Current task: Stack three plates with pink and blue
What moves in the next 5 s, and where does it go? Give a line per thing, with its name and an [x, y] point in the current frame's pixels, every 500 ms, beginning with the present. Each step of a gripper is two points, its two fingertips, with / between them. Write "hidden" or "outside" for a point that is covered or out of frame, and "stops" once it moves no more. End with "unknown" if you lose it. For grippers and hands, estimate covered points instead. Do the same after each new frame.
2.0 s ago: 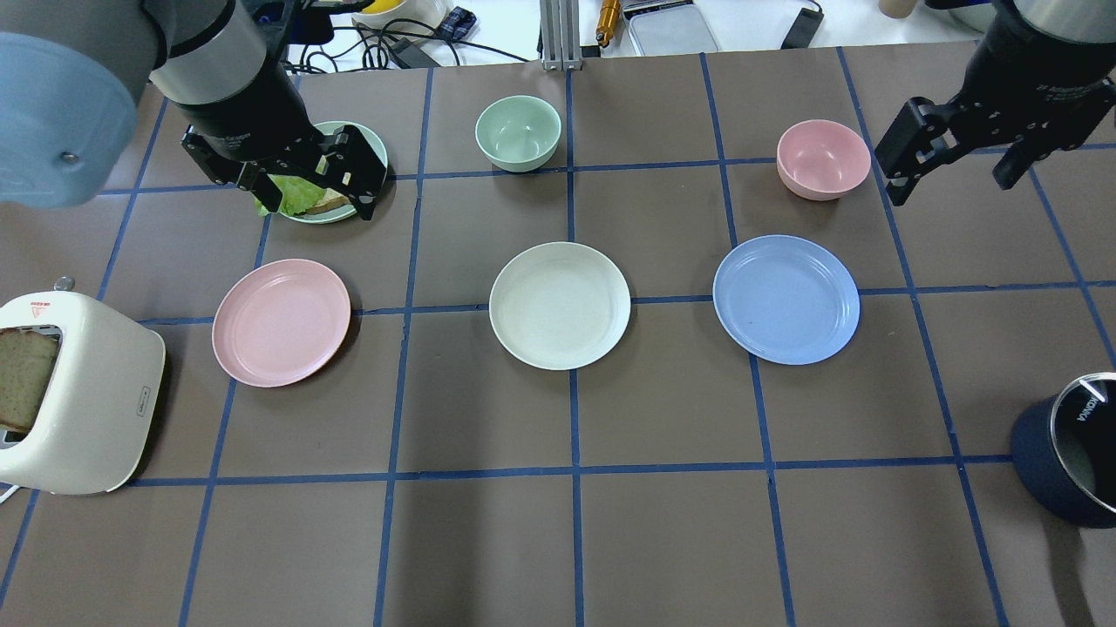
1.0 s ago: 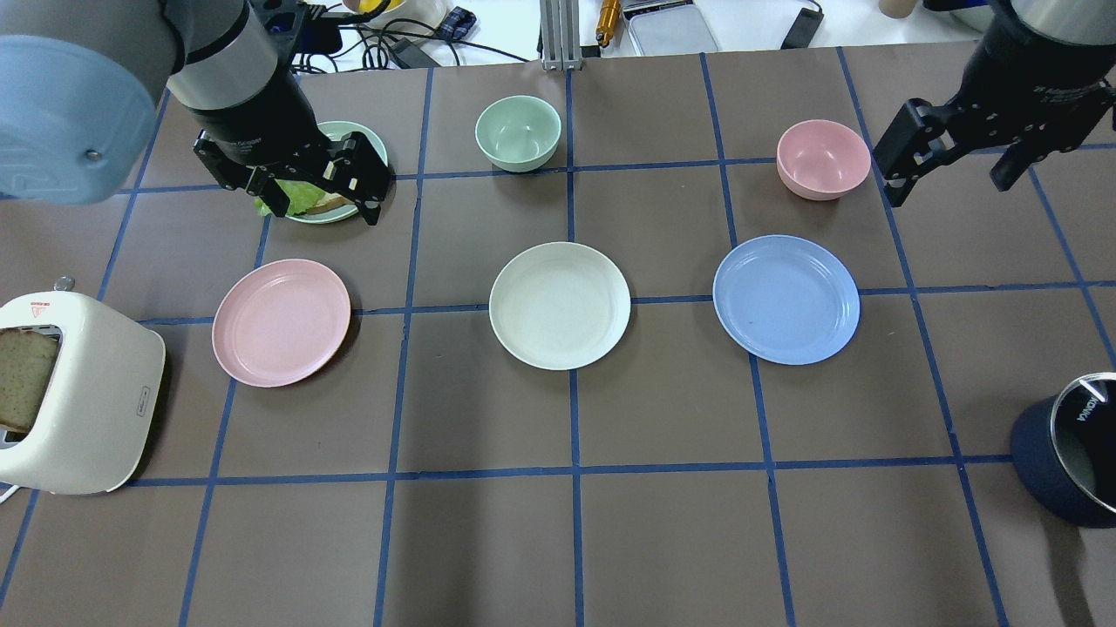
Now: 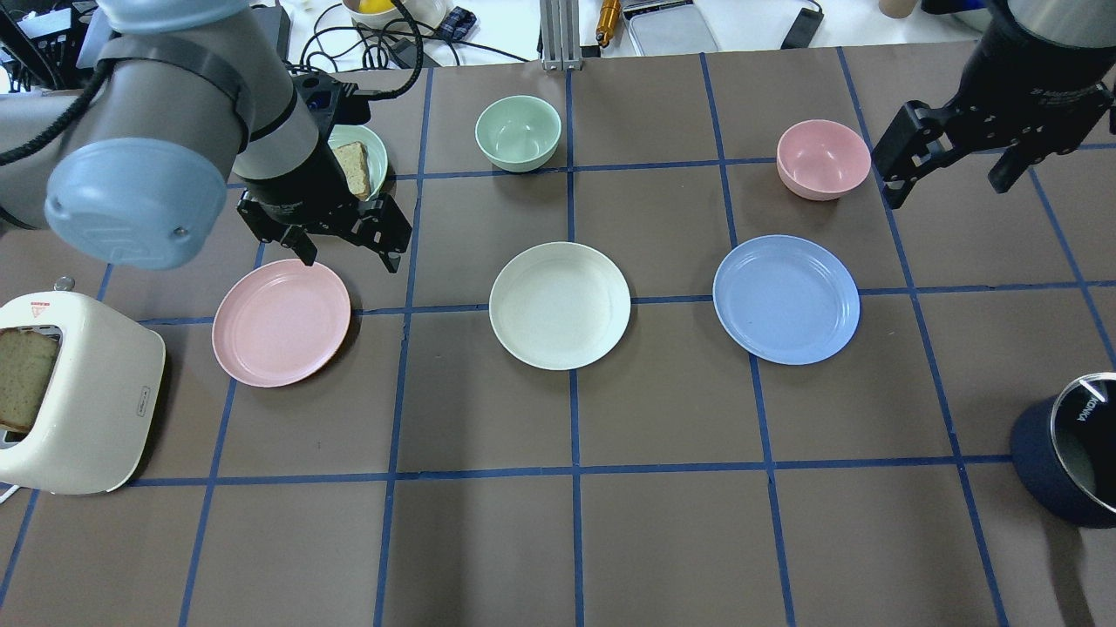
robot's left gripper: [317, 259]/[393, 265] [306, 289]/[381, 298] [294, 321]/[368, 335] [293, 335]/[363, 350] [305, 344]/[371, 358] [317, 348]/[380, 358] [324, 351]/[380, 360] [318, 349]/[371, 358] [323, 346]/[368, 353] [331, 346]/[364, 352] [342, 344]/[346, 345]

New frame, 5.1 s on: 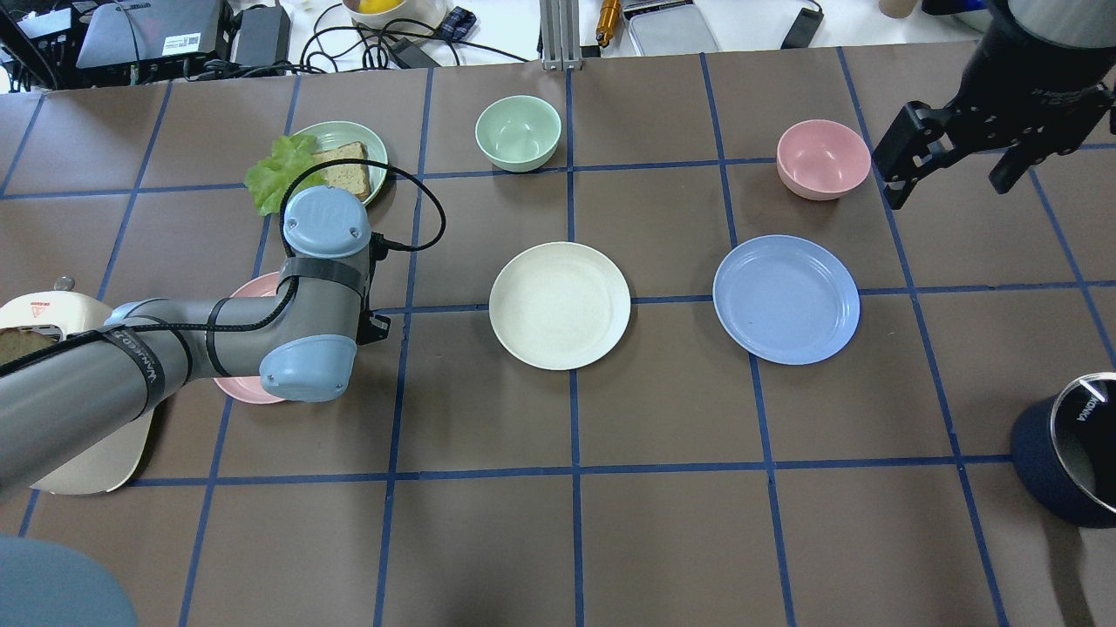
pink plate: [279, 336] [273, 314] [273, 287] [320, 263] [382, 267] [446, 273] [507, 280] [536, 290] [557, 294] [561, 303] [569, 300]
robot's left gripper: [341, 343]/[344, 343] [334, 324]/[337, 325] [342, 304]/[344, 305] [384, 287]/[387, 289] [454, 300]/[457, 302] [512, 313]/[515, 315] [556, 326]/[559, 328] [583, 338]/[585, 340] [598, 342]/[600, 344] [602, 351]/[604, 354] [614, 340]/[618, 344]
robot's right gripper: [896, 200]/[995, 186] [896, 200]/[995, 185] [897, 200]/[995, 186] [897, 200]/[995, 185] [897, 200]/[996, 185] [898, 200]/[996, 185] [898, 200]/[996, 185] [898, 200]/[997, 185] [899, 200]/[998, 185] [914, 196]/[1012, 182] [929, 195]/[1020, 185]

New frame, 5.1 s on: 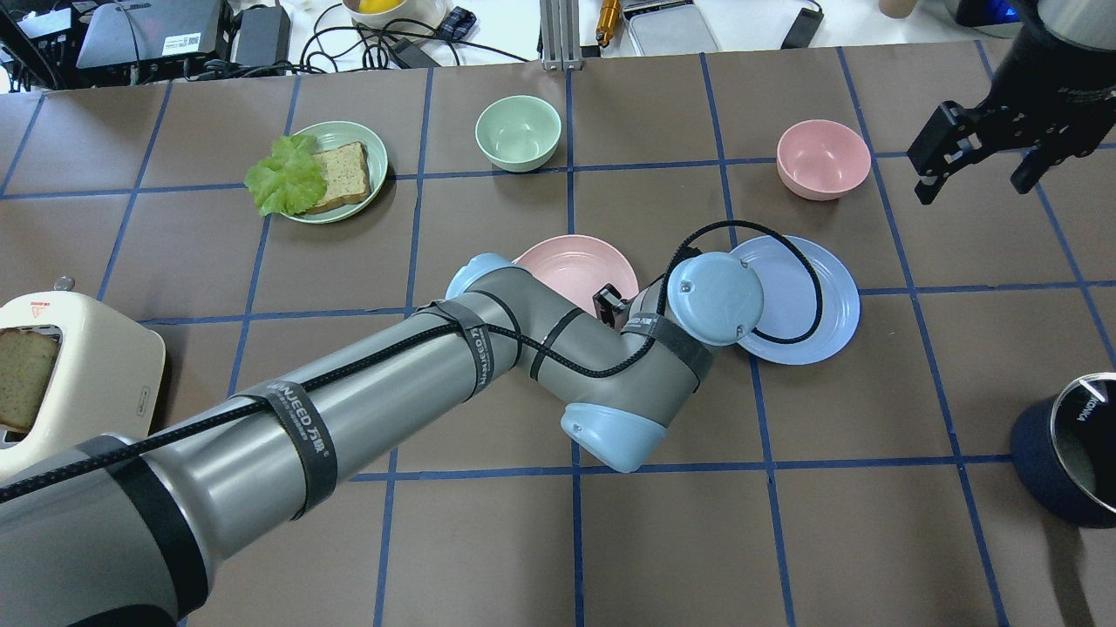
blue plate: [786, 300] [786, 300] [786, 300] [786, 300] [786, 299] [786, 293] [764, 276] [729, 253] [649, 258] [615, 277] [580, 295]
robot's left gripper: [614, 336]/[620, 343] [601, 316]/[626, 347] [575, 282]/[615, 326] [518, 234]/[571, 281] [446, 204]/[507, 254] [359, 196]/[429, 241] [268, 204]/[348, 237] [215, 232]/[299, 251] [197, 241]/[287, 250] [188, 239]/[282, 244] [187, 242]/[281, 248]
robot's right gripper: [927, 196]/[1017, 186] [895, 204]/[976, 197] [858, 229]/[927, 222] [839, 261]/[900, 253] [830, 281]/[883, 275] [847, 283]/[856, 282] [846, 258]/[849, 257] [797, 234]/[800, 235] [685, 255]/[688, 255] [632, 299]/[634, 299] [618, 279]/[653, 279]

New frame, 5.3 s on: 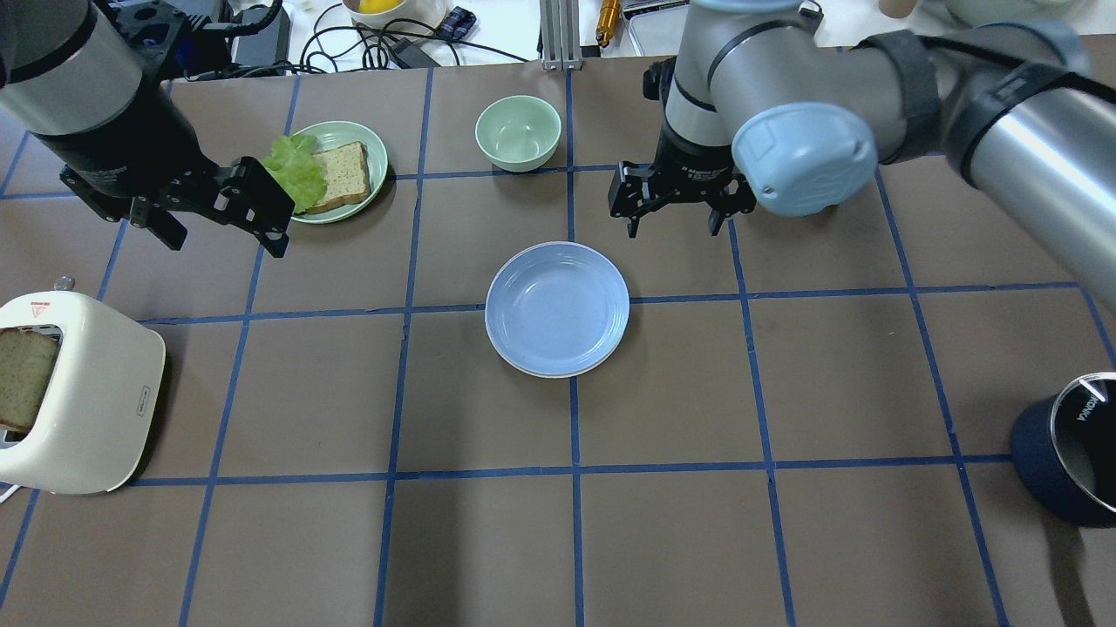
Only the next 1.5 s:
robot's right gripper: [639, 232]/[710, 230] [763, 194]/[855, 190] [791, 201]/[887, 192] [791, 202]/[887, 192]

